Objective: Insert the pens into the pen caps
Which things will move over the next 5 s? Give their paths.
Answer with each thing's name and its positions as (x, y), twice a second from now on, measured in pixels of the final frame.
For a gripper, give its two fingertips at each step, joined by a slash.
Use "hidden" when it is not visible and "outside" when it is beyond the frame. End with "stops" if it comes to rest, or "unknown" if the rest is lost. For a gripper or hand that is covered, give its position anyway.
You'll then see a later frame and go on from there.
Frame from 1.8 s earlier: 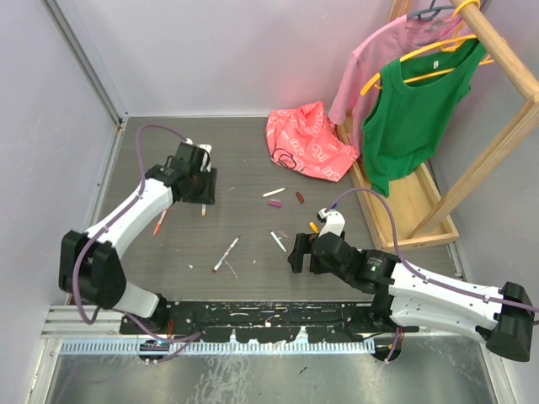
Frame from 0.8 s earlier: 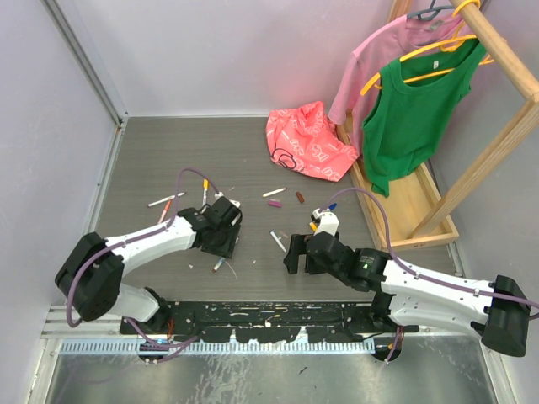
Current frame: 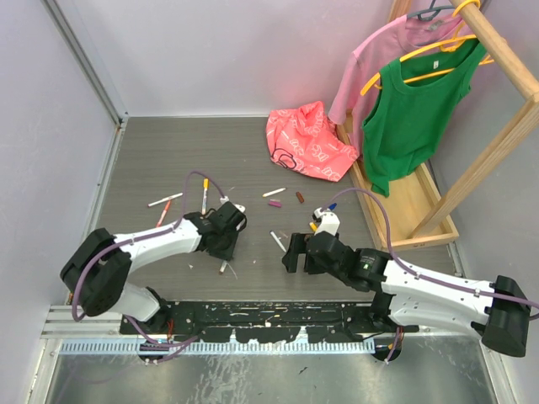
white pen with brown tip: (229, 253) (248, 255) (267, 257) (271, 255) (271, 255) (270, 256) (249, 248) (228, 240) (218, 240) (211, 238) (205, 240)
robot's left gripper: (226, 257)/(228, 257) (247, 246)/(248, 246) (266, 257)/(267, 258) (271, 256)/(272, 257) (272, 255)/(278, 258) (276, 257)/(279, 258) (265, 250)/(267, 252) (231, 244)/(234, 245) (220, 251)/(222, 252) (215, 244)/(218, 245) (210, 245)/(213, 247)
robot's right gripper: (284, 259)/(311, 258) (277, 240)/(294, 245) (273, 236)/(283, 240) (272, 242)/(274, 243) (272, 241)/(274, 241) (272, 241)/(274, 242) (278, 234)/(290, 235) (287, 220)/(300, 219) (295, 201)/(305, 199) stops

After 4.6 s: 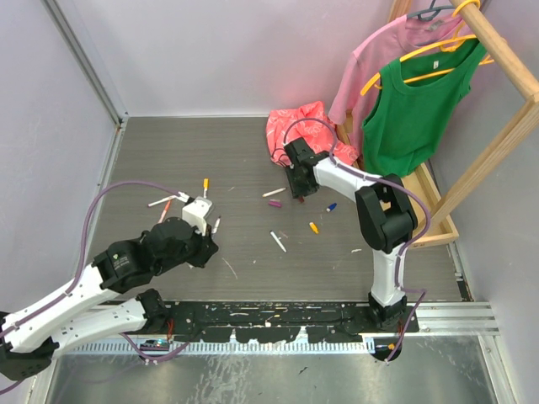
white pen with brown tip: (210, 239) (203, 240) (196, 240) (182, 238) (171, 236) stops
brown pen cap: (300, 197) hidden hidden hidden hidden hidden hidden hidden (258, 252) stops
robot's left gripper: (213, 245)/(216, 246) (209, 245)/(212, 247) (199, 242)/(202, 244) (186, 239)/(189, 240) (178, 235)/(181, 236) stops
robot's right gripper: (298, 197)/(305, 195) (299, 201)/(303, 199) (301, 198)/(304, 197) (269, 241)/(272, 238) (262, 263)/(265, 261) (261, 264)/(267, 258) (263, 263)/(269, 257) (266, 258)/(273, 253) (267, 250)/(274, 246) (263, 247)/(270, 243) (258, 241)/(268, 237)

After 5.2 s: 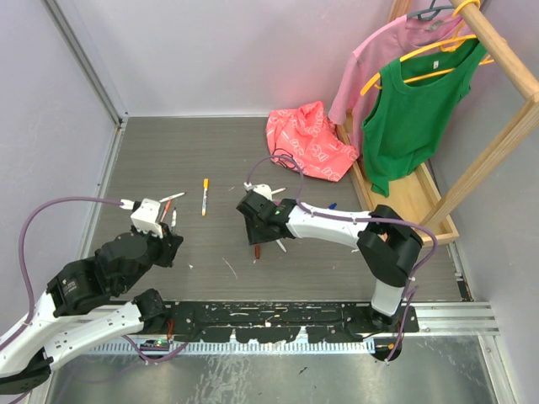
white pen with brown tip: (172, 236) (172, 236) (172, 236) (172, 236) (172, 236) (175, 238) (193, 239) (218, 233) (245, 235) stops
brown pen cap: (258, 252) (258, 252) (258, 252) (258, 252) (258, 252) hidden hidden (273, 197) (271, 185) (264, 187) (261, 190)
robot's left gripper: (178, 236)/(182, 237) (178, 236)/(182, 237) (178, 236)/(182, 237) (178, 236)/(182, 237) (178, 236)/(182, 237) (180, 237)/(183, 238) (200, 239)/(203, 240) (226, 236)/(229, 237) (253, 239)/(255, 241) stops
robot's right gripper: (253, 240)/(264, 237) (254, 248)/(265, 246) (254, 250)/(262, 248) (255, 251)/(262, 249) (256, 251)/(260, 249) (255, 242)/(259, 241) (267, 224)/(271, 223) (273, 198)/(276, 197) (271, 180)/(273, 179) (263, 183)/(264, 182) (260, 187)/(262, 186)

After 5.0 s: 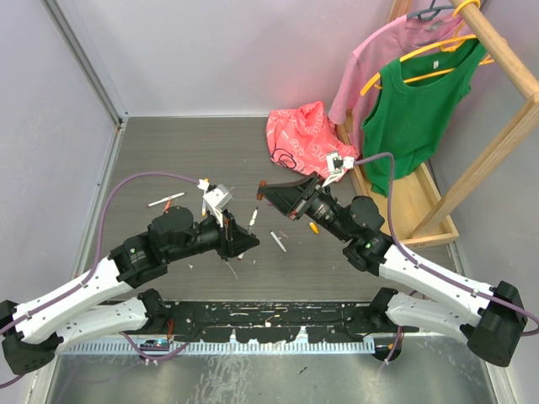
white pen with brown tip: (248, 233) (247, 232) (247, 232) (247, 232) (247, 232) (250, 229) (252, 225) (252, 221) (251, 219) (253, 222) (256, 227)
brown pen cap: (261, 190) (260, 194) (257, 196) (258, 195) (257, 198) (257, 199) (257, 197) (255, 195) (254, 193) (257, 197) (262, 202)
robot's left gripper: (256, 238)/(258, 240) (255, 237)/(257, 239) (255, 237)/(257, 239) (255, 237)/(257, 239) (255, 237)/(257, 239) (258, 233)/(260, 234) (261, 225)/(263, 226) (260, 221)/(262, 223) (260, 219)/(262, 221) (264, 226)/(266, 228) (266, 229)/(268, 231)
robot's right gripper: (260, 187)/(262, 186) (260, 190)/(261, 189) (257, 193)/(258, 192) (257, 192)/(258, 191) (256, 194)/(257, 193) (256, 198)/(257, 197) (257, 194)/(258, 193) (257, 198)/(258, 197) (262, 200)/(266, 197) (264, 185)/(271, 180) (256, 189)/(262, 185)

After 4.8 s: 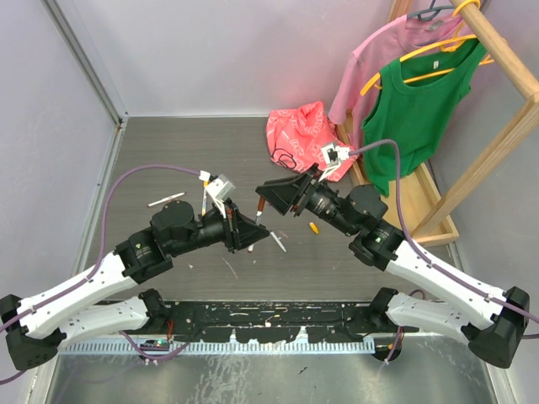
white pen with brown tip: (256, 226) (257, 227) (257, 227) (254, 219) (249, 226) (251, 221) (252, 220) (247, 230) (241, 240) (240, 242) (247, 232)
brown pen cap: (261, 202) (263, 203) (263, 203) (260, 195) (257, 203) (259, 197) (259, 196) (254, 206) (249, 215) (250, 217) (259, 208)
robot's left gripper: (266, 229)/(268, 231) (267, 230)/(268, 232) (266, 228)/(268, 230) (263, 219)/(265, 221) (256, 226)/(258, 228) (257, 224)/(259, 226) (263, 219)/(265, 221) (262, 221)/(264, 223) (252, 239)/(254, 241) (246, 243)/(248, 245) (257, 226)/(259, 228)
robot's right gripper: (258, 187)/(265, 182) (257, 189)/(260, 187) (257, 189)/(259, 187) (254, 182)/(256, 180) (250, 192)/(252, 190) (249, 188)/(252, 186) (252, 180)/(255, 178) (252, 185)/(255, 183) (248, 206)/(251, 205) (240, 215)/(242, 214) (254, 199)/(258, 198)

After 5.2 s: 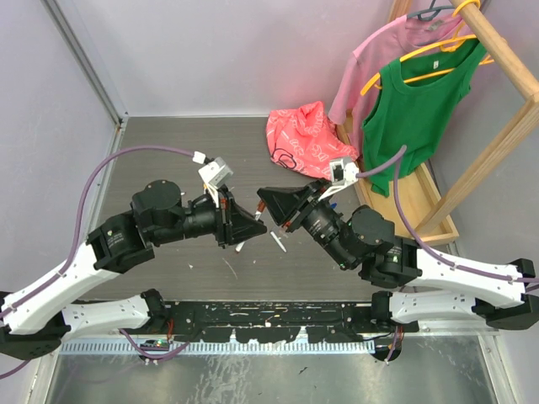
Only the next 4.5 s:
white pen with brown tip: (250, 227) (240, 218) (228, 225) (223, 220) (220, 205) (217, 199) stops
brown pen cap: (263, 204) (249, 192) (235, 200) hidden hidden hidden hidden hidden hidden hidden
robot's left gripper: (263, 222)/(264, 224) (250, 212)/(252, 213) (235, 226)/(237, 227) (224, 215)/(227, 215) (219, 203)/(222, 203) (218, 199)/(221, 199) stops
robot's right gripper: (258, 192)/(263, 190) (274, 200)/(289, 193) (265, 218)/(292, 211) (275, 240)/(303, 234) (276, 253)/(302, 250) (277, 255)/(304, 253) (279, 257)/(307, 254) stops

